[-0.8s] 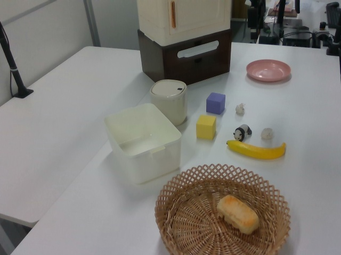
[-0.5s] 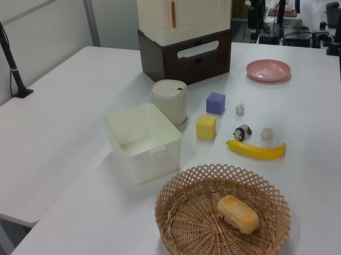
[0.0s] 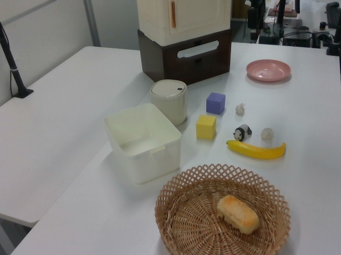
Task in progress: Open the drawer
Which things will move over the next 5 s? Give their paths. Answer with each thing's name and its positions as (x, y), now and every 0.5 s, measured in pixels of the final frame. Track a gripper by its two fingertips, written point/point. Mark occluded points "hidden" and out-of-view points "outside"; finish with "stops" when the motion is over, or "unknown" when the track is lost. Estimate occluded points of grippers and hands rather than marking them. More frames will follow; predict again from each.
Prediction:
gripper: (260, 29)/(254, 39) (260, 30)/(254, 40) (260, 30)/(254, 40) (258, 30)/(255, 40) (246, 27)/(250, 38) (223, 35)/(228, 49) (211, 42)/(217, 57) (204, 44)/(211, 60) (201, 47)/(208, 62) (202, 52)/(205, 59) (203, 52)/(204, 55)

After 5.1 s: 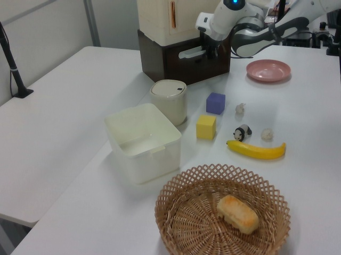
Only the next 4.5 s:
dark brown drawer with white handle: (199, 52) (200, 52) (203, 54) stops
gripper: (203, 52)/(204, 55) (204, 53)/(205, 56) (211, 58)/(213, 61) (216, 61)/(218, 64) (215, 56)/(222, 71) (217, 46)/(225, 64) (226, 44)/(231, 59) (239, 43)/(237, 55) (249, 38)/(243, 48) (250, 37)/(244, 47)

